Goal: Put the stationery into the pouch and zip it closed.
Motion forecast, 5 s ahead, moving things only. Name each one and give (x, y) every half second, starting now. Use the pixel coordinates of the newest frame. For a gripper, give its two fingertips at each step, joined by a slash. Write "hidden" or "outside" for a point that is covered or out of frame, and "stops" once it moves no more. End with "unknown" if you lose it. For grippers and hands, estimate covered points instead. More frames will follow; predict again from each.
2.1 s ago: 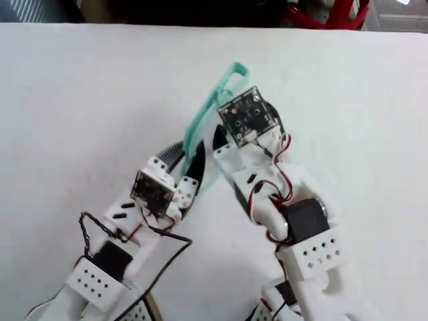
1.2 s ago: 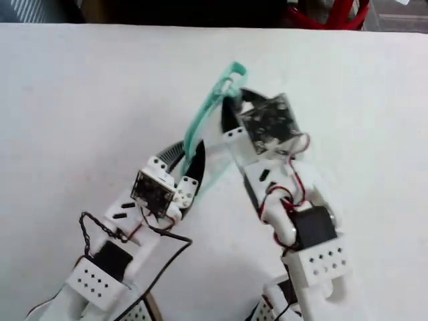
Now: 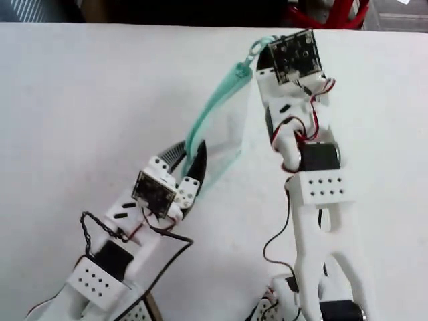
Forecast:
translucent teal zipper pouch: (217, 130) (220, 130) (228, 131) (226, 129) (221, 125) (217, 122) (194, 99) (171, 76) (191, 76) (205, 121) (207, 134)
left gripper: (191, 140)/(205, 140) (194, 142)/(209, 145) (206, 155)/(219, 160) (204, 155)/(216, 159) (198, 151)/(210, 154) (193, 146)/(203, 149) (173, 124)/(182, 127) (152, 101)/(160, 106) (176, 88)/(184, 92) (199, 126)/(201, 133) (200, 137)/(202, 144)
right gripper: (269, 44)/(279, 38) (280, 47)/(289, 42) (281, 49)/(290, 44) (285, 59)/(306, 52) (289, 72)/(325, 63) (294, 84)/(345, 73) (294, 117)/(341, 109) (294, 150)/(338, 144) (295, 154)/(328, 150) (301, 152)/(333, 149) (301, 152)/(333, 149)

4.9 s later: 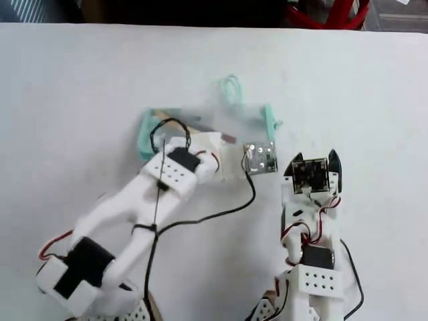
translucent teal zipper pouch: (207, 132) (207, 138) (208, 144) (209, 147) stops
left gripper: (199, 136)/(201, 142) (201, 141)/(203, 148) (202, 147)/(205, 154) (205, 142)/(209, 149) (207, 79)/(214, 83) (123, 32)/(133, 35) outside outside outside (17, 120)/(23, 120) (38, 131)/(44, 131)

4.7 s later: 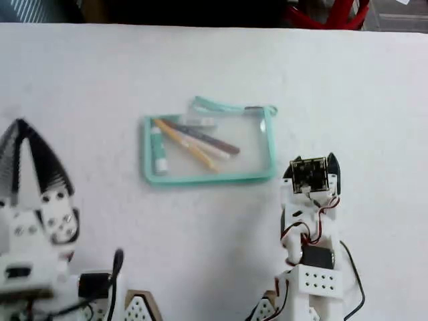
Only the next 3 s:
left gripper: (17, 120)/(23, 120) (51, 138)/(57, 139) (85, 157)/(91, 158) (119, 176)/(124, 177) (118, 198)/(124, 199) (111, 221)/(117, 221) (112, 224)/(118, 225)
right gripper: (299, 156)/(331, 152) (294, 159)/(326, 155) (289, 161)/(322, 158) (284, 164)/(317, 161) (265, 188)/(294, 184) (267, 213)/(295, 207) (268, 219)/(296, 213)

